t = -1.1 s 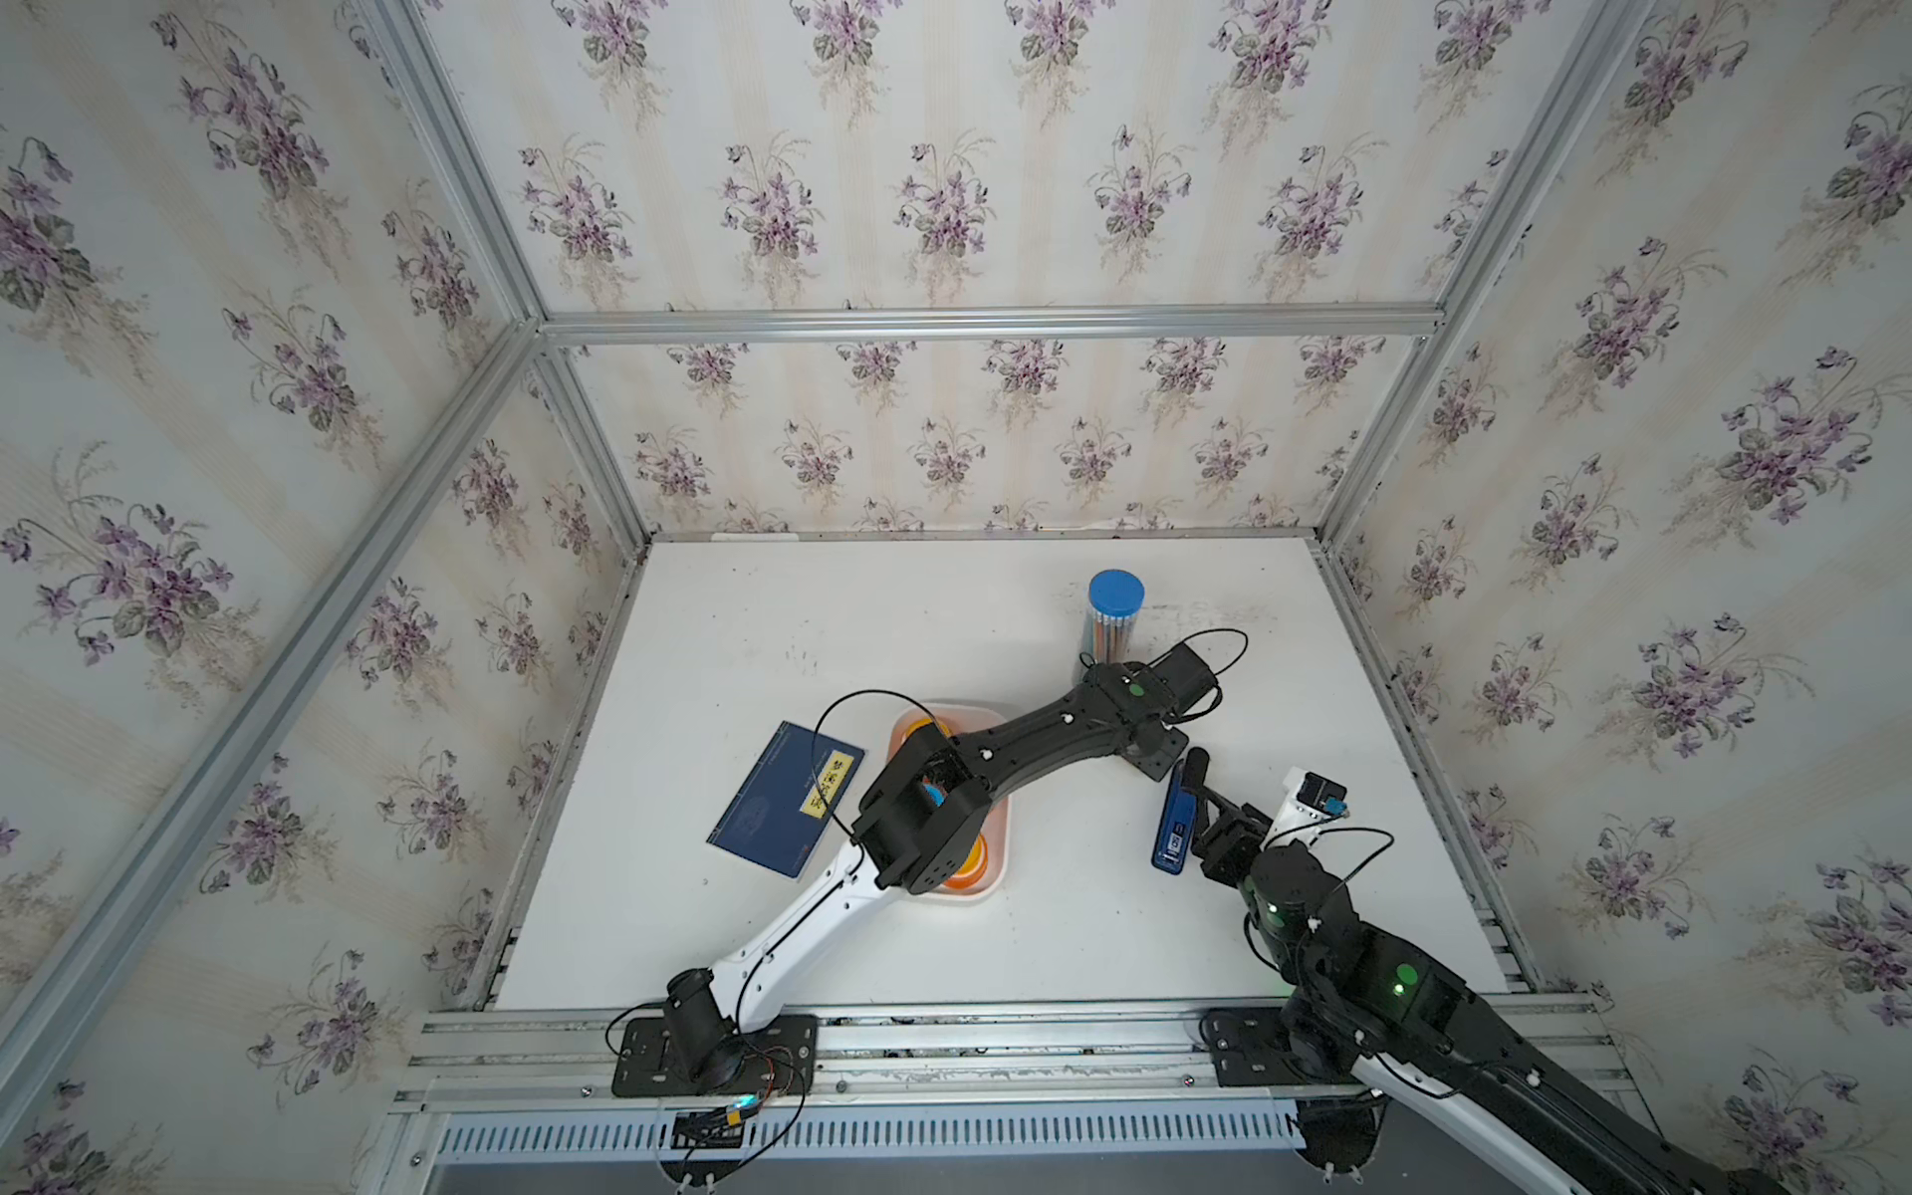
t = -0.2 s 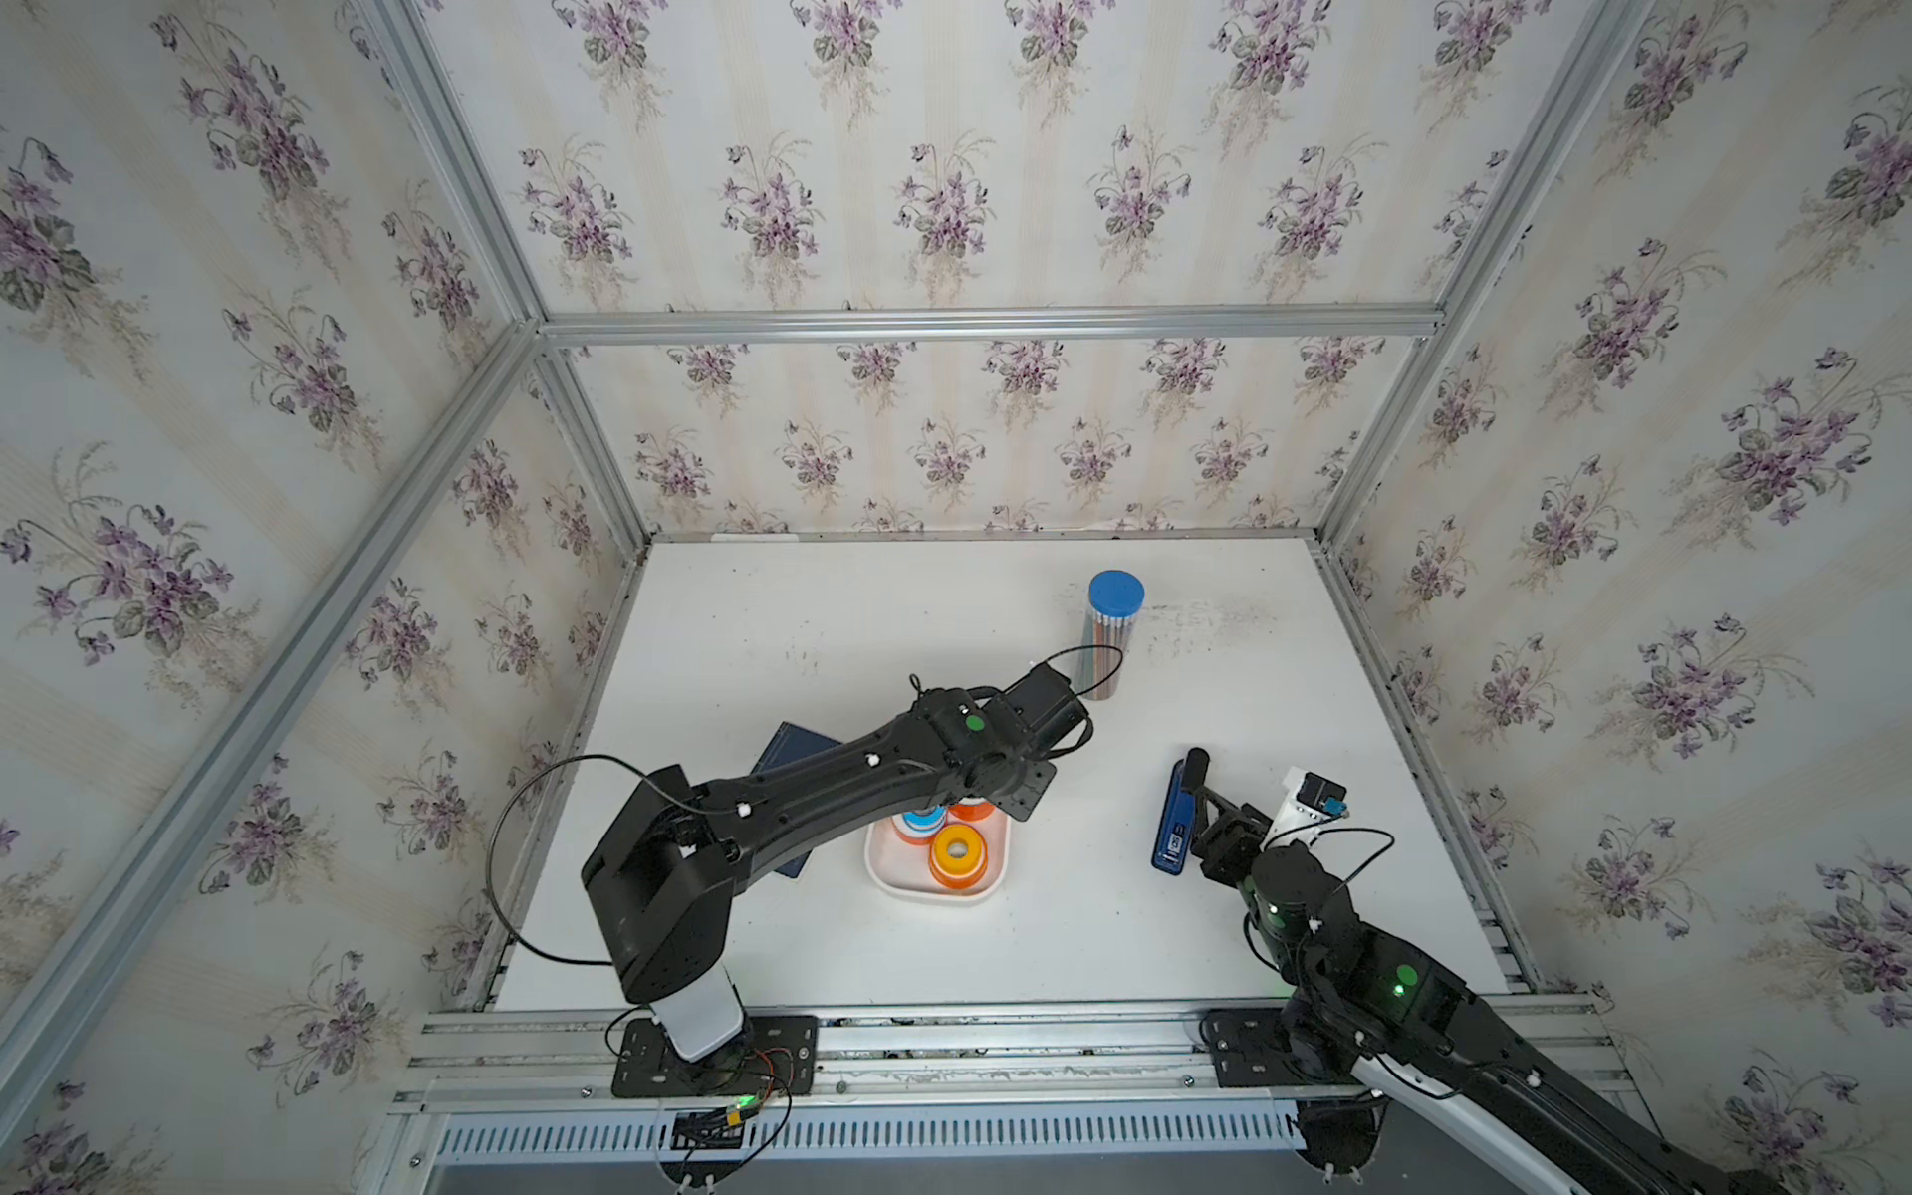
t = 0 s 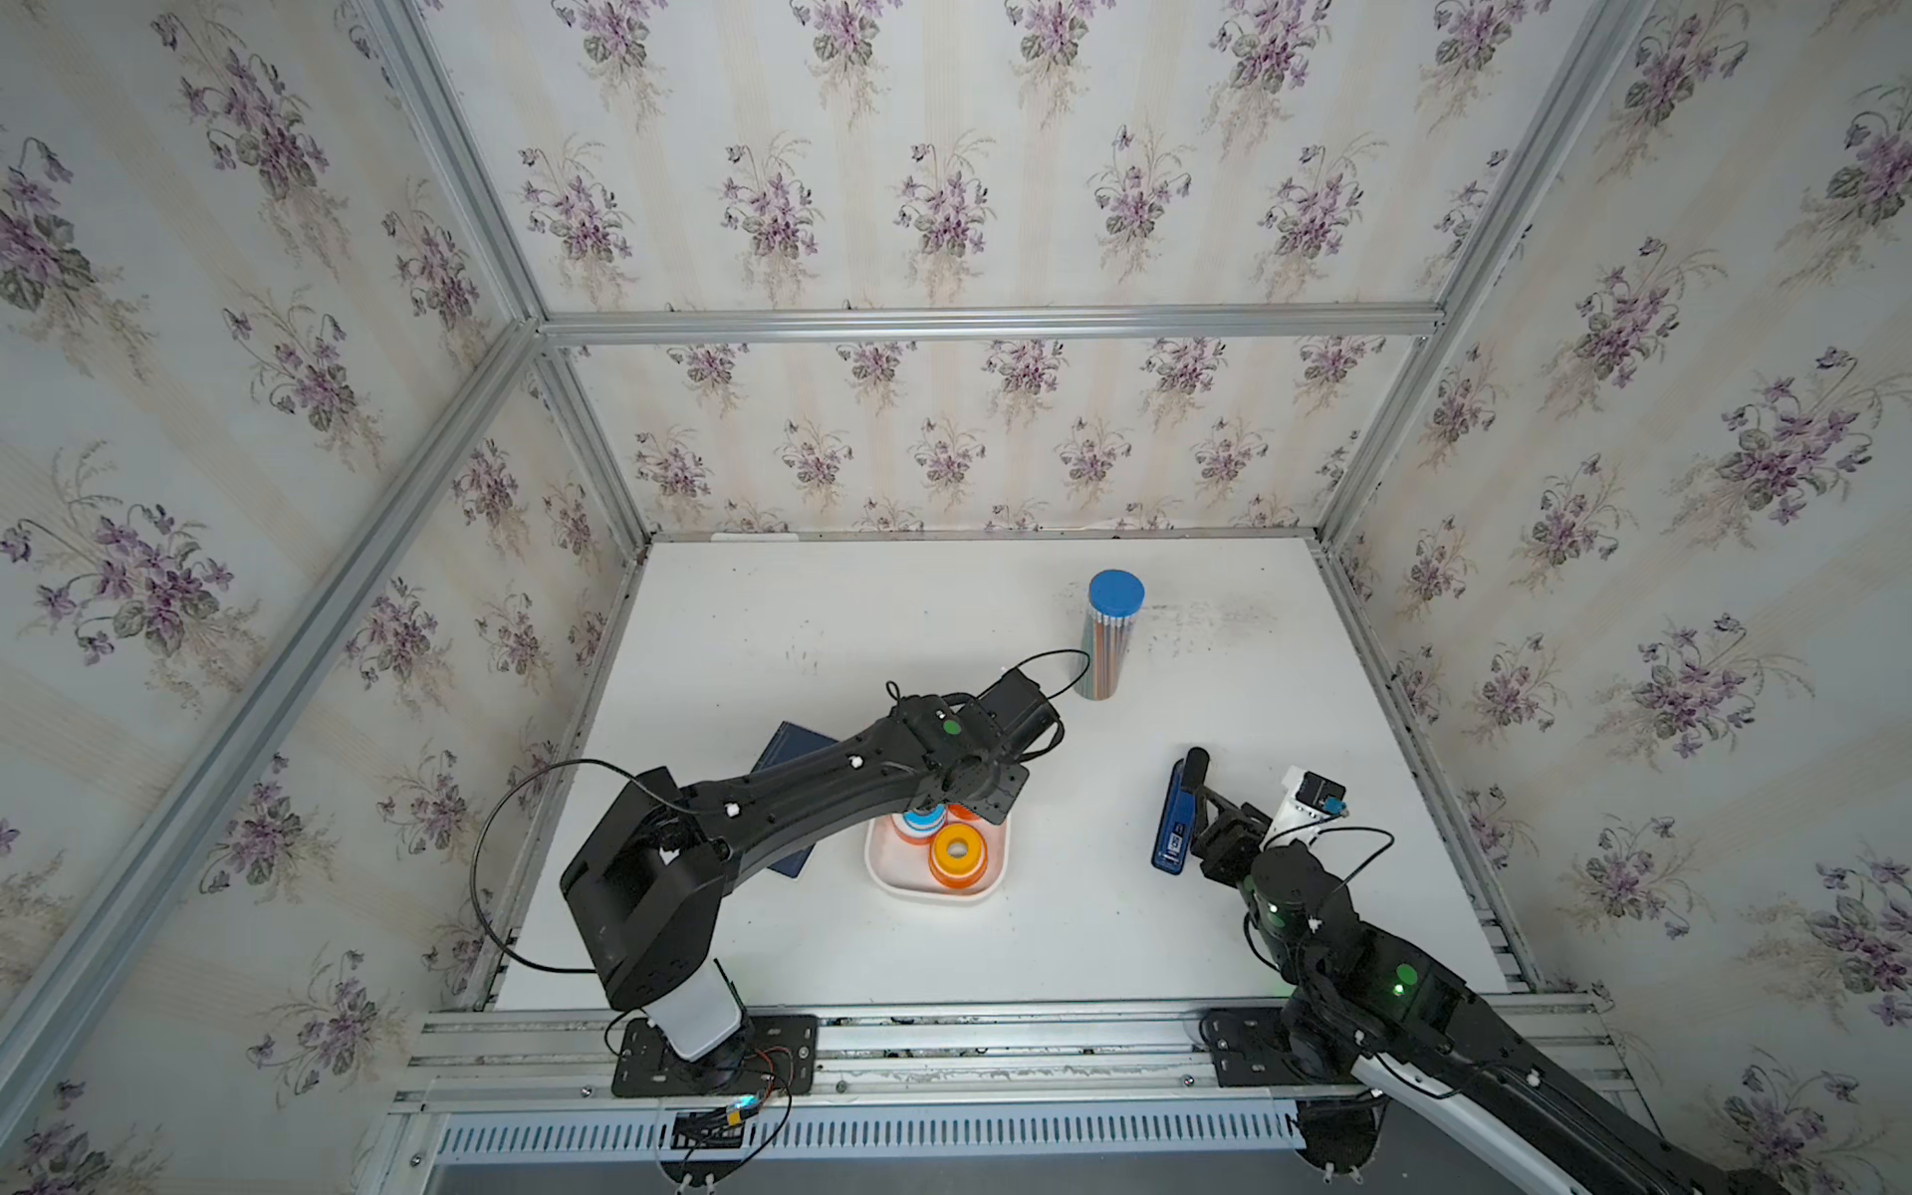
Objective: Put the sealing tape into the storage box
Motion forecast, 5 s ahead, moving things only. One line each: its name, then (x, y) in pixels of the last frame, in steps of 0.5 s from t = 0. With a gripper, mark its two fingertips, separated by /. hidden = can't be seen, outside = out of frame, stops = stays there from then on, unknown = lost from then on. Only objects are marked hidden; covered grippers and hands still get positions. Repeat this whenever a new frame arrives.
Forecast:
robot's left gripper: (967, 770)/(1002, 791) (959, 771)/(994, 790) (950, 765)/(999, 790) (946, 757)/(994, 782) (931, 788)/(978, 814) (927, 772)/(973, 796) (925, 772)/(977, 799) (794, 734)/(877, 746) (697, 762)/(781, 757) (686, 726)/(764, 717) (716, 694)/(788, 692)
robot's right gripper: (1199, 790)/(1241, 807) (1199, 791)/(1241, 807) (1199, 791)/(1241, 807) (1198, 791)/(1240, 808) (1197, 791)/(1239, 808) (1197, 791)/(1239, 808) (1197, 791)/(1239, 808) (1190, 784)/(1242, 800) (1240, 719)/(1320, 746) (1242, 714)/(1322, 736) (1232, 687)/(1309, 702)

